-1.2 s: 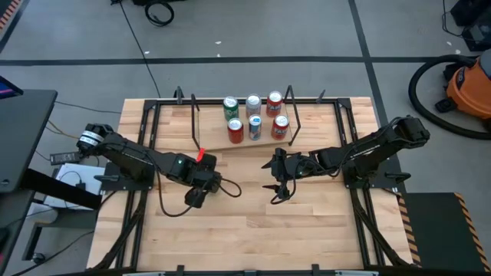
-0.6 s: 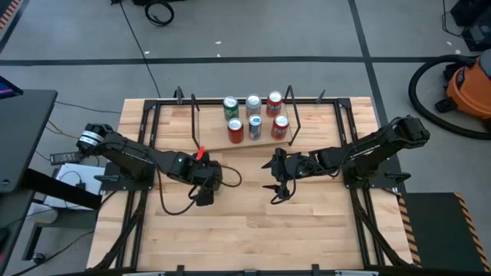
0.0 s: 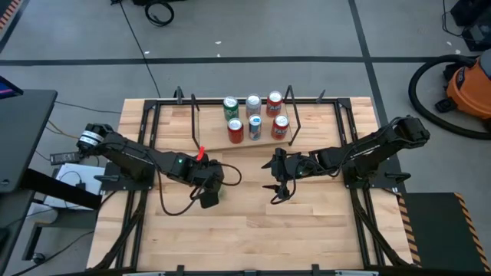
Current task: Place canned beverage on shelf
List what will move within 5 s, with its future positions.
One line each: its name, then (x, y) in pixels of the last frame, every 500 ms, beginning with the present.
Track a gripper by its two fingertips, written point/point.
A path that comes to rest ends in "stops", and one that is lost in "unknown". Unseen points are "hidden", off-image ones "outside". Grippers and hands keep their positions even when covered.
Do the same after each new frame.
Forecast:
light green can: (217, 192) (218, 193) (216, 192) (213, 188) (213, 178) (215, 161) (212, 140) (211, 125) (211, 121) (212, 116) (212, 113)
robot's left gripper: (215, 175)/(218, 191) (216, 179)/(219, 195) (217, 178)/(219, 194) (214, 168)/(216, 184) (214, 164)/(216, 179) (218, 146)/(220, 161) (213, 127)/(215, 142) (209, 106)/(213, 119) (208, 99)/(211, 112) stops

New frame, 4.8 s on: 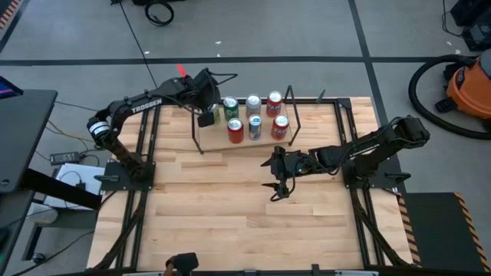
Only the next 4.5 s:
robot's left gripper: (210, 96)/(213, 114) (208, 88)/(214, 106) (224, 117)/(226, 137) (227, 145)/(227, 163) (212, 143)/(213, 161) (199, 144)/(199, 161) (197, 149)/(197, 164) stops
robot's right gripper: (261, 185)/(261, 166) (261, 181)/(261, 162) (276, 167)/(278, 149) (292, 155)/(294, 139) (301, 144)/(302, 132) (304, 136)/(306, 125) stops

